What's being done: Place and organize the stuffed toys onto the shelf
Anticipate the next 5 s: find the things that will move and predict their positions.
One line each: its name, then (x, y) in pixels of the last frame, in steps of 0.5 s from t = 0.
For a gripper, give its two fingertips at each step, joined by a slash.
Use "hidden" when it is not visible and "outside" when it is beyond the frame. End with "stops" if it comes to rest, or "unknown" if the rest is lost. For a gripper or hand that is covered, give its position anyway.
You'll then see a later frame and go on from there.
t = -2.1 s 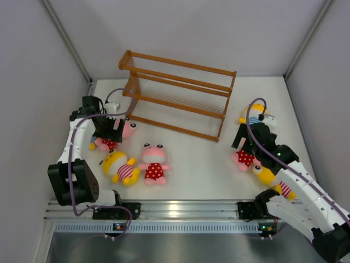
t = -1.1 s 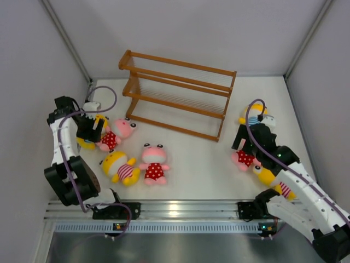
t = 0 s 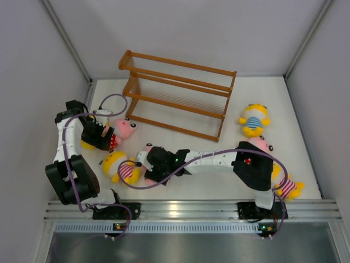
pink frog plush in red polka-dot dress: (154, 164) (143, 129) (207, 71) (211, 74) (207, 72) (204, 72) stops
pink frog plush in red polka-dot dress: (252, 153) (252, 153) (252, 153) (252, 153) (252, 153) (252, 153) (252, 153) (252, 153) (250, 152) (221, 154) (184, 159)
robot's left gripper: (96, 143)/(109, 150) (95, 143)/(109, 150) (95, 143)/(109, 150) (96, 144)/(109, 151) (96, 145)/(110, 152) (96, 146)/(110, 153) (96, 146)/(110, 153) (96, 145)/(110, 152) (96, 145)/(110, 153) (122, 142)/(131, 152) (138, 143)/(144, 155)
robot's right gripper: (157, 181)/(160, 174) (149, 144)/(149, 144) (210, 86)/(210, 86) (211, 86)/(211, 86) (208, 91)/(217, 80) (212, 83)/(227, 68) (226, 110)/(244, 103) (234, 161)/(248, 162) (237, 164)/(242, 165) (220, 164)/(220, 164) (167, 171)/(167, 171)

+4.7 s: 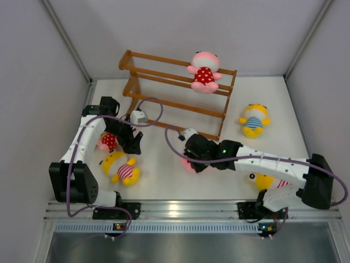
pink frog plush in red polka-dot dress: (197, 157) (173, 161) (157, 162) (157, 159) (156, 156) (153, 146) (151, 136) (151, 113) (154, 74) (165, 64) (172, 59)
robot's left gripper: (134, 141)/(141, 154) (140, 144)/(145, 156) (142, 149)/(147, 159) (143, 153)/(147, 159) (145, 154)/(145, 154) (144, 143)/(144, 143) (145, 134)/(145, 134) (139, 113)/(139, 113) (139, 72)/(139, 72) (152, 61)/(152, 61) (161, 58)/(161, 58)
robot's right gripper: (191, 166)/(191, 166) (163, 172)/(163, 172) (161, 170)/(161, 170) (161, 165)/(161, 165) (158, 171)/(165, 156) (159, 173)/(165, 153) (154, 164)/(157, 152) (152, 134)/(152, 134) (161, 81)/(161, 81) (170, 75)/(170, 75) (175, 70)/(175, 70)

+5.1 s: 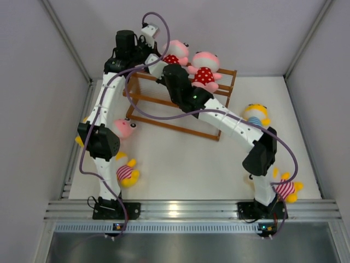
pink frog plush in red polka-dot dress: (204, 72) (204, 72) (204, 72) (204, 72) (204, 72) (205, 71) (211, 70) (215, 69) (217, 69) stops
pink frog plush in red polka-dot dress: (173, 59) (169, 55) (168, 53) (169, 54) (169, 54) (170, 52) (182, 69) (187, 77) (189, 81) stops
robot's left gripper: (161, 57)/(161, 57) (157, 57)/(158, 57) (159, 59)/(159, 59) (161, 63)/(162, 63) (159, 62)/(159, 62) (152, 56)/(158, 61) (149, 53)/(158, 60) (147, 54)/(157, 62) (142, 56)/(153, 64) (140, 57)/(152, 65) (135, 61)/(148, 70)
robot's right gripper: (175, 70)/(175, 70) (172, 76)/(181, 66) (191, 60)/(208, 53) (206, 70)/(223, 68) (202, 71)/(215, 71) (208, 70)/(208, 70) (214, 69)/(214, 69) (217, 69)/(217, 69) (218, 69)/(222, 69) (212, 66)/(227, 68) (237, 51)/(255, 54)

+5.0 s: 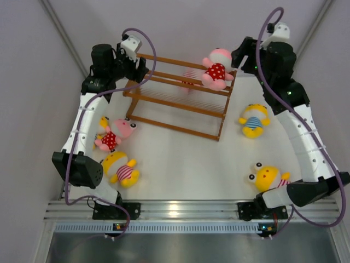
pink frog plush in red polka-dot dress: (189, 81) (189, 81) (189, 81) (189, 81) (193, 80) (223, 77) (256, 70) (255, 90) (238, 109) (192, 111) (177, 111)
robot's left gripper: (135, 61)/(148, 70) (124, 67)/(139, 75) (112, 75)/(127, 81) (109, 78)/(124, 83) (109, 78)/(124, 83) (109, 78)/(124, 83) (118, 78)/(135, 87) (152, 93)/(163, 107) (168, 108)/(174, 127) (164, 108)/(171, 128) (164, 108)/(168, 122)
robot's right gripper: (234, 52)/(251, 55) (250, 49)/(262, 55) (225, 70)/(231, 77) (206, 73)/(210, 80) (207, 78)/(207, 78) (226, 78)/(226, 78) (291, 39)/(291, 39) (276, 81)/(276, 81) (245, 96)/(245, 96) (187, 91)/(187, 91) (177, 93)/(177, 93)

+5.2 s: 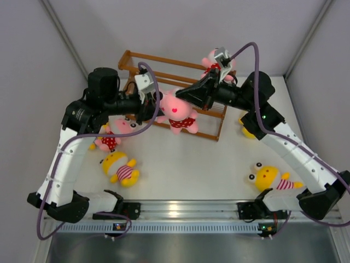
pink frog plush in red polka-dot dress: (178, 111) (178, 106) (177, 105) (177, 106) (177, 106) (165, 92) (166, 68) (173, 64) (176, 61) stops
robot's left gripper: (166, 112)/(166, 112) (167, 108)/(167, 108) (166, 108)/(166, 108) (166, 108)/(166, 108) (166, 109)/(166, 109) (141, 82)/(154, 92) (141, 59)/(155, 68) (145, 54)/(162, 64) (134, 51)/(154, 60) (124, 53)/(146, 64) (116, 67)/(138, 77)
robot's right gripper: (176, 95)/(176, 95) (192, 116)/(207, 96) (196, 145)/(201, 124) (187, 134)/(193, 118) (186, 122)/(187, 119) (177, 106)/(177, 106) (168, 72)/(168, 72) (180, 71)/(180, 71) (182, 72)/(182, 72) (181, 72)/(181, 72) (181, 74)/(181, 74)

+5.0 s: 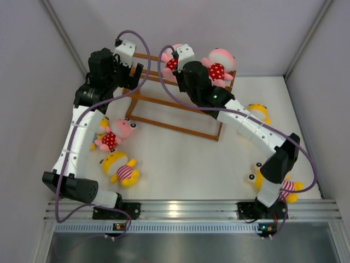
pink frog plush in red polka-dot dress: (116, 135) (116, 135) (116, 135) (116, 135) (116, 135) (115, 135) (108, 110) (117, 110) (119, 110) (120, 109) (126, 114)
robot's left gripper: (116, 67)/(137, 77) (110, 68)/(132, 77) (102, 75)/(124, 83) (99, 113)/(113, 117) (112, 122)/(122, 124) (118, 126)/(118, 126) (106, 99)/(106, 99) (114, 99)/(114, 99) (115, 99)/(115, 99) (115, 100)/(115, 100) (89, 77)/(109, 80)
robot's right gripper: (181, 75)/(181, 75) (178, 77)/(183, 75) (174, 77)/(186, 70) (178, 75)/(192, 66) (178, 78)/(191, 68) (178, 82)/(190, 72) (144, 127)/(149, 111) (112, 156)/(111, 137) (113, 141)/(113, 123) (112, 129)/(112, 129) (123, 107)/(123, 107)

